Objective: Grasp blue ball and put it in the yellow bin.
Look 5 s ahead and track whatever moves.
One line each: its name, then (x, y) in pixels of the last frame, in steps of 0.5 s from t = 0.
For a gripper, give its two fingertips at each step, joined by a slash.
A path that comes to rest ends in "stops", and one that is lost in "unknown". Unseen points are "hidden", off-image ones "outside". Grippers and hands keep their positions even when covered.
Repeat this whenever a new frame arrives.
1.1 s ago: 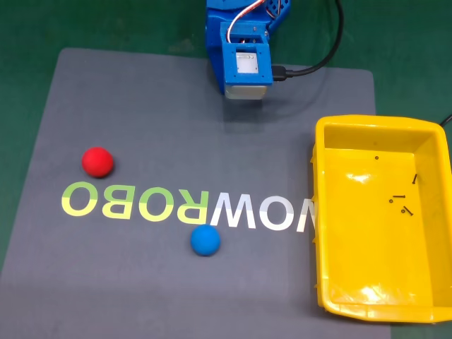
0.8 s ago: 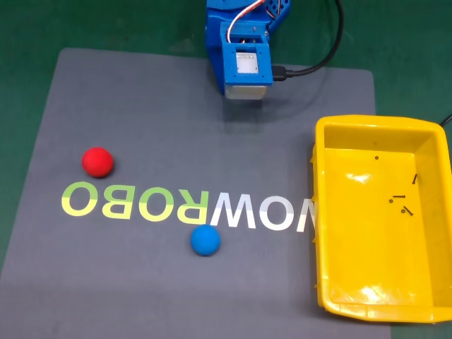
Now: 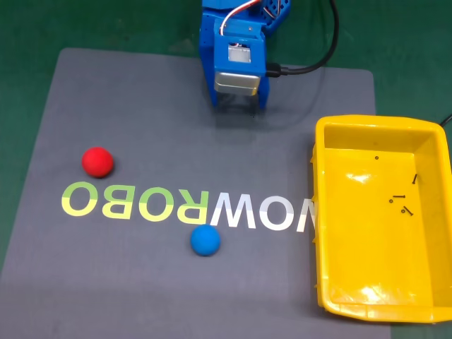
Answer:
blue ball: (206, 240) (206, 240) (206, 240) (206, 240) (206, 240) hidden hidden hidden (386, 162) (398, 152) (356, 181)
blue robot gripper: (215, 107)/(263, 109) (209, 107)/(273, 109) (184, 162)/(251, 165) (174, 199)/(238, 203) (168, 231)/(228, 235) (182, 237)/(221, 239) (194, 237)/(225, 237) (284, 206)/(315, 198) (369, 177)/(402, 159) (388, 162)/(425, 140) (369, 166)/(430, 137)

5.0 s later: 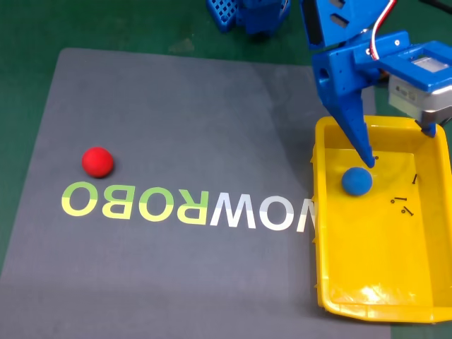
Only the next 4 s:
blue robot gripper: (371, 167)/(432, 137) (327, 148)/(391, 127) (243, 112)/(305, 109) (217, 108)/(265, 110) (213, 111)/(221, 110) (219, 101)/(225, 101) (220, 95)/(227, 95) stops

